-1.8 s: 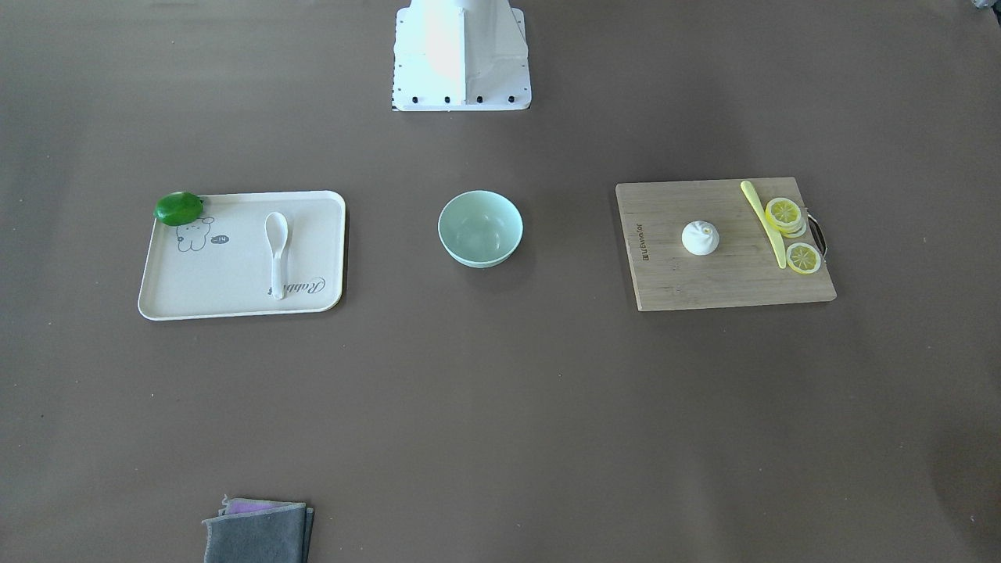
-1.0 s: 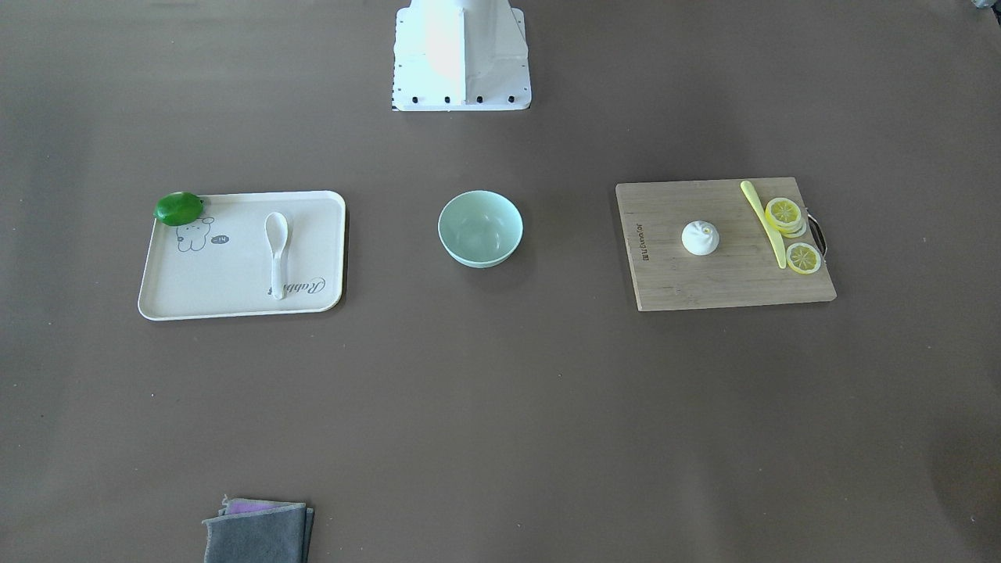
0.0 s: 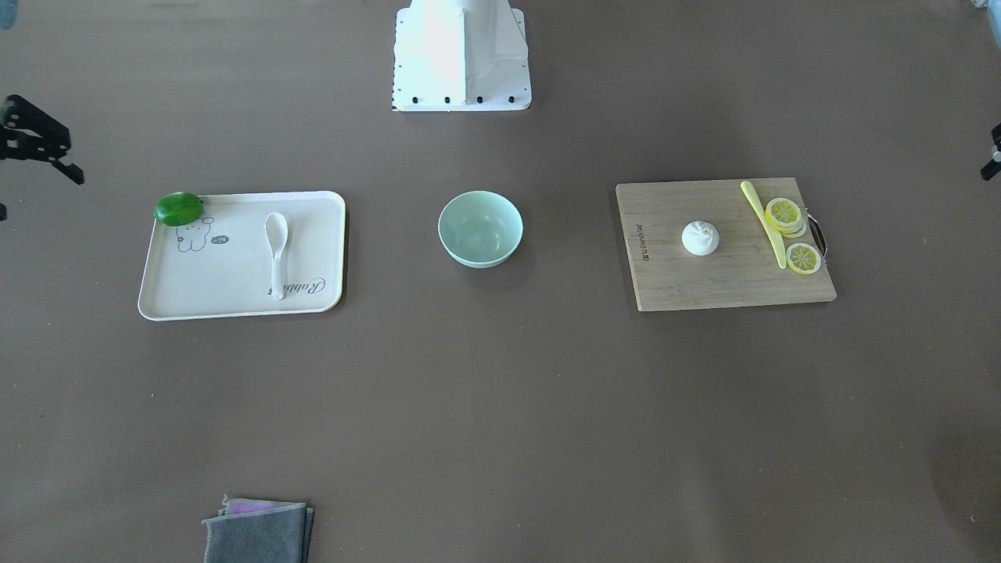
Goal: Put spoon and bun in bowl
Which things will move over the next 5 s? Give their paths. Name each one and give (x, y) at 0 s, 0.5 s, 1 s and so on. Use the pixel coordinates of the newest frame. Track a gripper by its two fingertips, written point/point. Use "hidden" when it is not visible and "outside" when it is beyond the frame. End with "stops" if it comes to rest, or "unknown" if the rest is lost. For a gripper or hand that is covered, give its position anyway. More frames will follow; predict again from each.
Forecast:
white ceramic spoon: (277, 250) (277, 250) (277, 250) (277, 250) (287, 253) (302, 254) (387, 240) (459, 229) (463, 234) (466, 240) (469, 244)
robot's left gripper: outside/(982, 177) (952, 222)/(893, 194) (942, 223)/(884, 194) (940, 225)/(882, 196) (934, 225)/(877, 196) (930, 225)/(873, 195) (918, 227)/(862, 196) (911, 227)/(857, 197) (907, 228)/(852, 198) (847, 237)/(793, 214) (759, 242)/(706, 228)
robot's right gripper: (81, 180)/(9, 213) (261, 209)/(196, 228) (304, 235)/(246, 237) (309, 261)/(257, 262) (295, 270)/(276, 271) (304, 269)/(300, 269) (390, 250)/(386, 249) (464, 235)/(460, 233) (473, 243)/(456, 237) (462, 254)/(405, 242) (339, 240)/(267, 248)

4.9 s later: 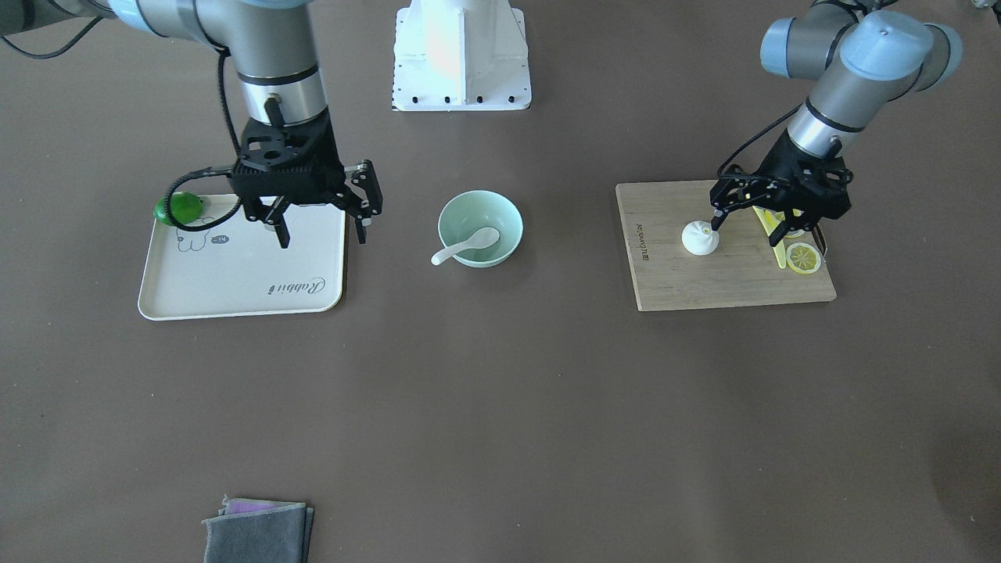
white steamed bun: (701, 238) (700, 238) (699, 239) (635, 233) (555, 225) (482, 217) (488, 217) stops
robot's left gripper: (770, 243)/(717, 228) (728, 238)/(679, 226) (711, 241)/(695, 237) (656, 245)/(652, 244) (543, 230)/(539, 229) (491, 219)/(486, 218) (512, 218)/(463, 205) (642, 243)/(581, 227) (885, 261)/(815, 240) outside/(978, 211) outside
robot's right gripper: (363, 241)/(293, 246) (248, 234)/(173, 256) (238, 232)/(163, 255) (218, 231)/(141, 254) (171, 234)/(91, 253) (167, 234)/(88, 252) (152, 243)/(73, 257) (33, 280)/outside outside outside outside

